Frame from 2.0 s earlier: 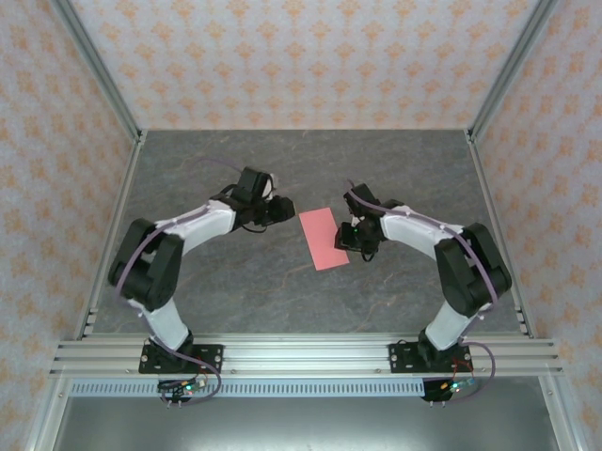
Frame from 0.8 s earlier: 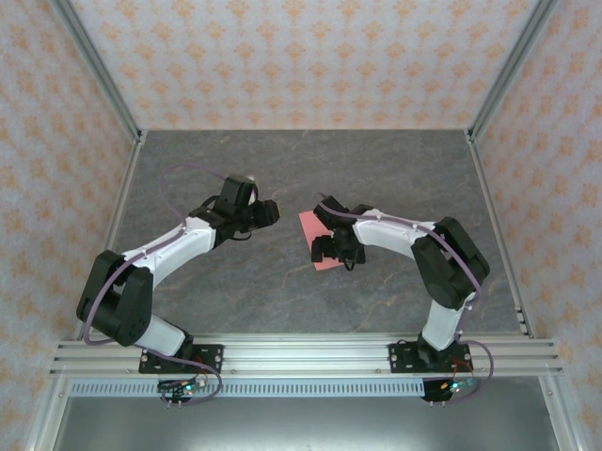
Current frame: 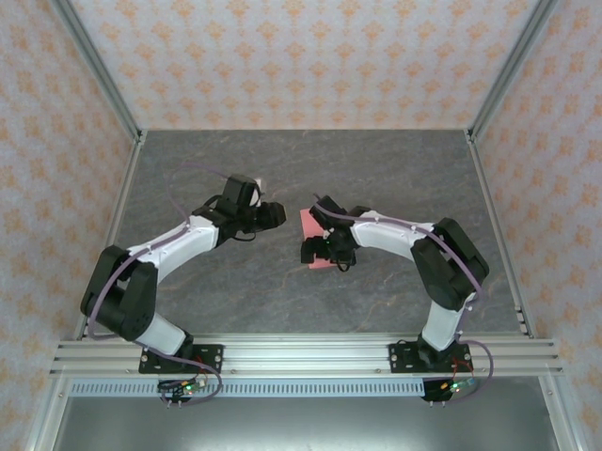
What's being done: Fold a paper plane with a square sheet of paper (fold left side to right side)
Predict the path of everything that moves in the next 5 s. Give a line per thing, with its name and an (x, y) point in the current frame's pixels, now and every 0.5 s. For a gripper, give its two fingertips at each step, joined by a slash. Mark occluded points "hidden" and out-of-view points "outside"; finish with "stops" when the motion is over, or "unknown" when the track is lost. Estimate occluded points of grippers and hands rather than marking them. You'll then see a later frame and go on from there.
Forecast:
pink folded paper: (321, 237) (320, 235) (320, 233) (321, 235) (321, 234) (325, 227) (332, 215) (331, 213) (325, 220) (319, 226) (319, 226)
robot's left gripper: (272, 218)/(283, 215) (293, 226)/(302, 223) (294, 224)/(303, 220) (286, 222)/(296, 220) (286, 237)/(299, 242) (275, 230)/(290, 235) (268, 222)/(284, 228) (265, 220)/(282, 226) (268, 224)/(285, 231) (297, 240)/(313, 252) (323, 241)/(340, 258)
robot's right gripper: (309, 261)/(337, 262) (309, 249)/(337, 253) (309, 235)/(333, 242) (309, 228)/(325, 232) (321, 221)/(321, 222) (324, 210)/(324, 210) (338, 195)/(339, 195) (319, 210)/(320, 210) (313, 206)/(322, 210) (316, 207)/(325, 212) (316, 202)/(324, 206)

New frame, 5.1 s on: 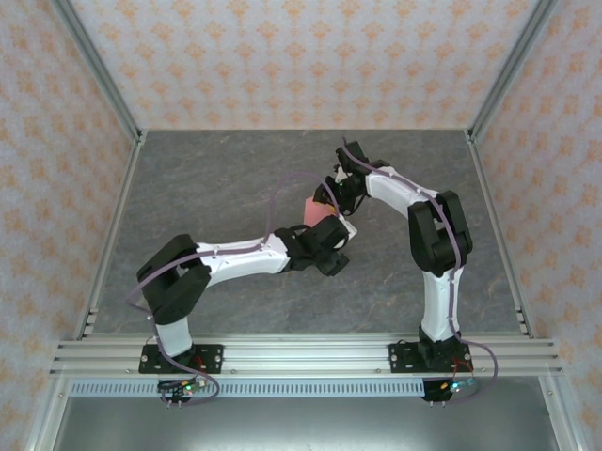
robot's left gripper: (324, 241)/(340, 258) (323, 244)/(329, 250) (326, 247)/(326, 247) (320, 245)/(320, 245) (313, 238)/(314, 238) (307, 237)/(307, 237) (304, 230)/(305, 230) stops
robot's right gripper: (316, 203)/(325, 207) (316, 204)/(325, 208) (315, 197)/(331, 205) (341, 168)/(361, 181) (339, 239)/(339, 239) (331, 250)/(331, 250) stops

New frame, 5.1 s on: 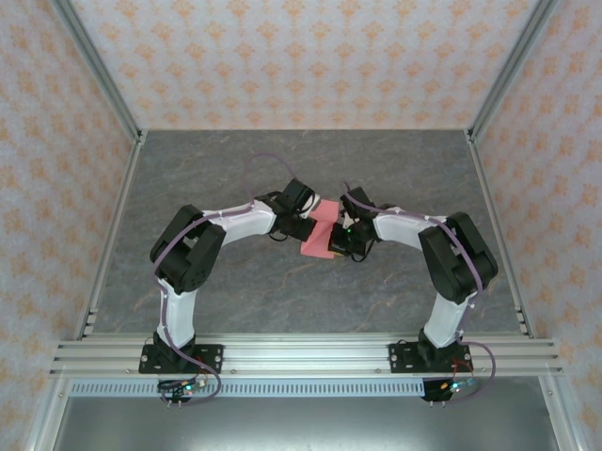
robot's left gripper: (305, 229)/(306, 229) (305, 231)/(305, 231) (305, 231)/(305, 231) (305, 232)/(306, 232) (305, 232)/(306, 232) (306, 232)/(306, 232) (304, 231)/(307, 233) (305, 227)/(311, 229) (312, 244)/(316, 245) (307, 252)/(311, 252) (305, 254)/(306, 254)
robot's right gripper: (331, 251)/(332, 252) (331, 251)/(332, 252) (329, 244)/(330, 244) (319, 227)/(319, 227) (315, 228)/(316, 228) (319, 233)/(320, 234) stops

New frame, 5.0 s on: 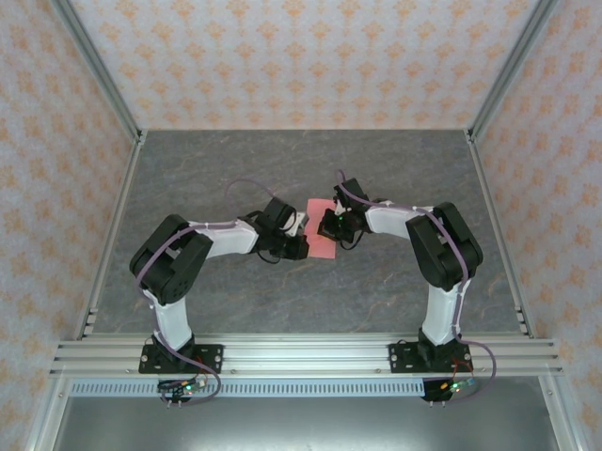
robot's right gripper: (321, 234)/(321, 234) (321, 234)/(321, 235) (321, 234)/(321, 235) (317, 237)/(317, 237) (312, 246)/(312, 246) (313, 246)/(313, 247) (319, 243)/(320, 243) (330, 238)/(331, 238) (339, 233)/(340, 233) (334, 225)/(335, 225) (327, 232)/(328, 232)

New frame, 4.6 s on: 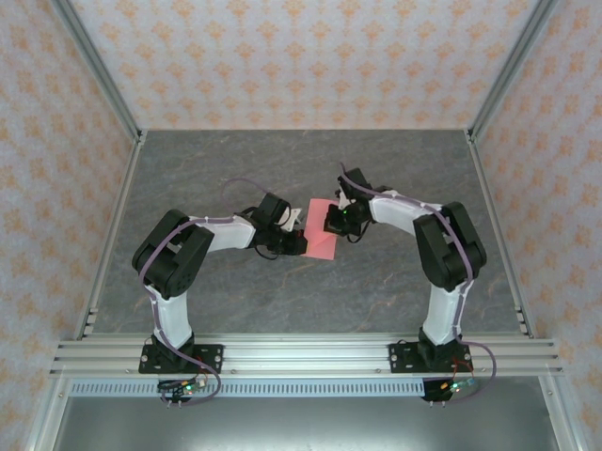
pink folded paper: (322, 228) (321, 229) (320, 229) (320, 229) (320, 229) (317, 228) (317, 228) (320, 218) (313, 153) (295, 141) (283, 145)
robot's left gripper: (305, 250)/(306, 250) (300, 252)/(301, 252) (286, 258)/(287, 258) (295, 231)/(308, 231) (305, 224)/(310, 224) (301, 222)/(301, 222) (301, 222)/(301, 222) (266, 206)/(284, 203) (256, 179)/(271, 172) (268, 161)/(273, 153) (273, 157)/(275, 154)
robot's right gripper: (327, 230)/(328, 231) (327, 232)/(327, 232) (325, 229)/(330, 230) (335, 212)/(355, 218) (336, 223)/(356, 229) (329, 216)/(347, 225) (317, 220)/(329, 228) (320, 214)/(320, 214) (319, 146)/(320, 146) (293, 142)/(293, 142) (287, 145)/(287, 145)

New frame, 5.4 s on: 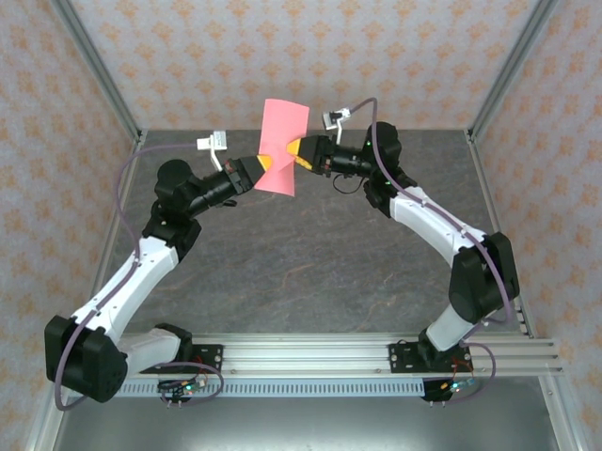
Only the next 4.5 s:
pink folded paper: (281, 148) (293, 189) (301, 216) (303, 233) (306, 240) stops
robot's left gripper: (271, 160)/(271, 160) (278, 204)/(278, 204) (296, 221)/(296, 221) (303, 237)/(303, 238) (313, 249)/(318, 252) (310, 232)/(331, 238) (273, 239)/(292, 234) (288, 247)/(300, 240) (292, 247)/(301, 242) (296, 245)/(297, 244)
robot's right gripper: (287, 149)/(288, 153) (341, 161)/(366, 168) (433, 170)/(474, 189) (452, 179)/(494, 199) (451, 182)/(494, 200) (427, 185)/(470, 197) (335, 200)/(361, 206) (313, 214)/(334, 221) (315, 212)/(336, 219) (322, 216)/(343, 217)

